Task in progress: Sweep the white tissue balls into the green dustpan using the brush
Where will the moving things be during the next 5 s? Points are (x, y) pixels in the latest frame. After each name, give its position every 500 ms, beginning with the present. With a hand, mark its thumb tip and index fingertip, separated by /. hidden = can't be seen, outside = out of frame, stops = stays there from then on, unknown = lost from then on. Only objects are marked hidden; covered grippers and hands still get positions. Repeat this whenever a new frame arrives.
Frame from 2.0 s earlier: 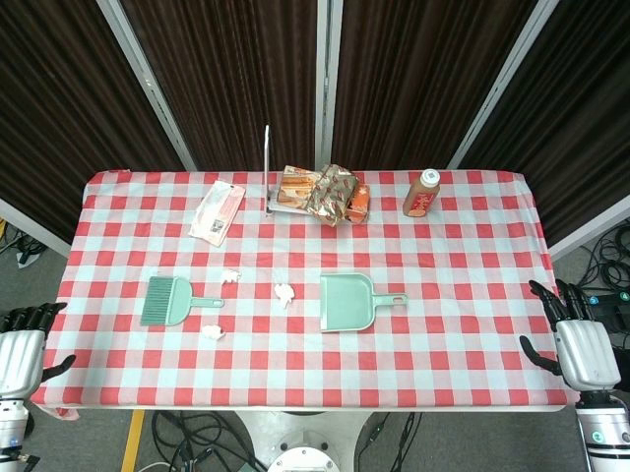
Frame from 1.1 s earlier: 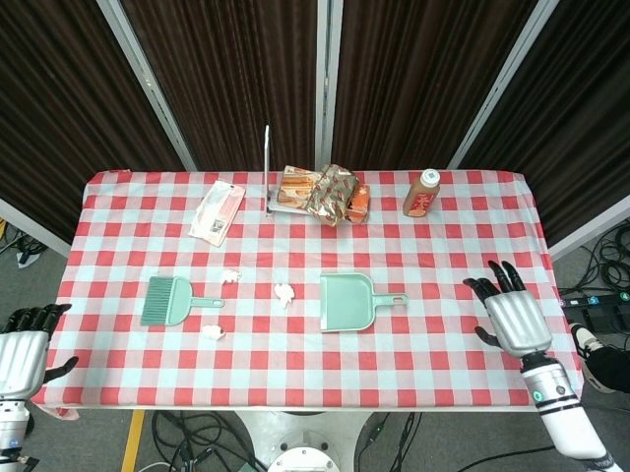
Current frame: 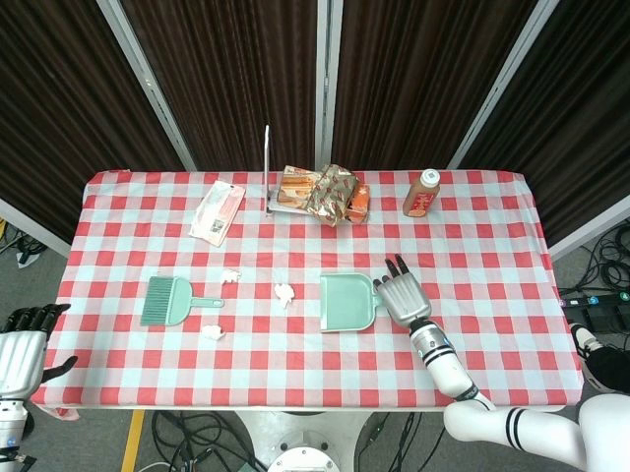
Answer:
green brush: (175, 301) (175, 301) (175, 301) (175, 301) (175, 301) (175, 301) (175, 300) (179, 297) (192, 287) (207, 275) (222, 275)
green dustpan: (353, 302) (352, 306) (354, 296) (358, 285) (361, 285) (362, 286) (362, 288) (354, 295) (340, 297) (333, 298) (328, 301)
left robot hand: (77, 357)/(70, 306) (79, 356)/(73, 304) (120, 330)/(121, 287) (177, 307)/(184, 274) (201, 312)/(209, 286) (200, 311)/(206, 291) (198, 311)/(205, 293) (199, 309)/(207, 292) (210, 291)/(212, 274) (223, 275)/(220, 260) (239, 274)/(236, 260)
right robot hand: (386, 307)/(374, 282) (385, 307)/(373, 283) (389, 302)/(377, 274) (395, 290)/(384, 263) (397, 290)/(387, 263) (399, 292)/(389, 265) (398, 295)/(388, 267) (391, 301)/(380, 274) (376, 302)/(364, 275) (367, 300)/(354, 275) (358, 299)/(347, 276)

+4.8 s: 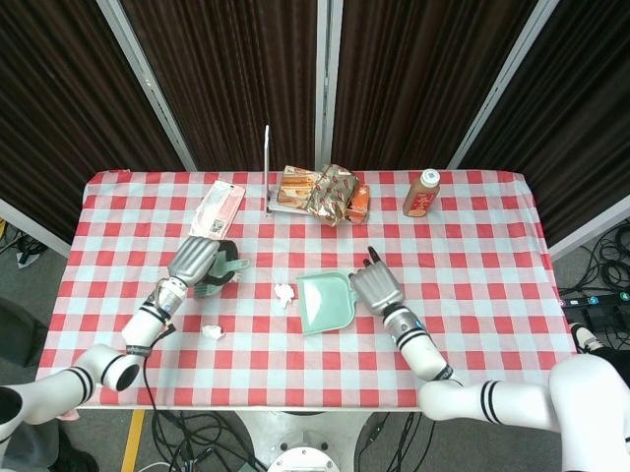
green brush: (217, 273) (230, 277) (251, 287) (266, 293) (265, 291) (277, 293) (283, 293) (255, 293) (217, 299) (212, 313) (240, 308)
green dustpan: (332, 301) (322, 300) (312, 298) (312, 300) (313, 300) (312, 301) (309, 301) (310, 302) (312, 304) (313, 308) (307, 312)
white tissue ball: (230, 276) hidden (270, 290) hidden (273, 293) (284, 298) (293, 302) (295, 302) (296, 303) (295, 307) (289, 311)
white tissue ball: (285, 294) (282, 294) (274, 294) hidden (277, 294) (287, 302) (297, 310) (300, 311) (303, 312) (303, 315) (297, 319)
white tissue ball: (213, 332) (213, 332) (213, 332) (213, 332) (213, 332) (213, 332) (213, 332) (213, 332) (213, 332) (218, 333) (243, 330)
left robot hand: (233, 273)/(230, 260) (247, 275)/(245, 262) (269, 282)/(268, 269) (283, 289)/(282, 275) (280, 283)/(278, 270) (290, 287)/(288, 272) (295, 286)/(293, 272) (268, 286)/(265, 272) (230, 293)/(227, 278) (223, 306)/(218, 291) (252, 299)/(247, 286)
right robot hand: (362, 300)/(350, 276) (351, 298)/(341, 275) (345, 298)/(333, 274) (345, 299)/(332, 275) (344, 298)/(331, 275) (341, 299)/(329, 275) (340, 300)/(328, 276) (343, 300)/(330, 276) (345, 301)/(333, 277) (344, 304)/(331, 281) (337, 308)/(325, 285)

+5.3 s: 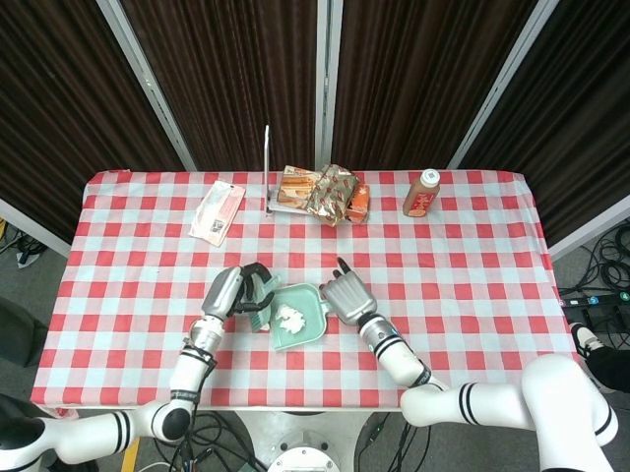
green brush: (261, 303) (281, 296) (255, 296) (270, 302) (289, 300) (272, 291) (226, 283) (197, 288) (202, 289) (211, 291) (211, 291)
white tissue ball: (285, 314) (282, 319) (289, 313) (292, 310) (299, 303) (301, 298) (304, 291) stops
white tissue ball: (293, 322) (288, 324) (297, 321) (299, 322) (305, 321) (309, 318) (312, 314) stops
white tissue ball: (263, 325) (259, 319) (259, 319) (273, 321) (295, 320) (297, 314) (295, 305) (288, 305) stops
left robot hand: (273, 294)/(268, 280) (293, 289)/(288, 275) (265, 289)/(260, 274) (280, 296)/(274, 282) (297, 295)/(292, 280) (282, 287)/(277, 273) (241, 283)/(239, 268) (205, 288)/(209, 266) (197, 296)/(207, 250) (157, 299)/(157, 244) (86, 324)/(74, 274)
right robot hand: (333, 310)/(321, 287) (328, 311)/(315, 287) (333, 309)/(320, 285) (329, 309)/(316, 285) (328, 307)/(315, 283) (333, 306)/(320, 280) (342, 305)/(326, 272) (367, 301)/(345, 251) (421, 287)/(407, 230) (469, 293)/(463, 236) (497, 313)/(500, 257)

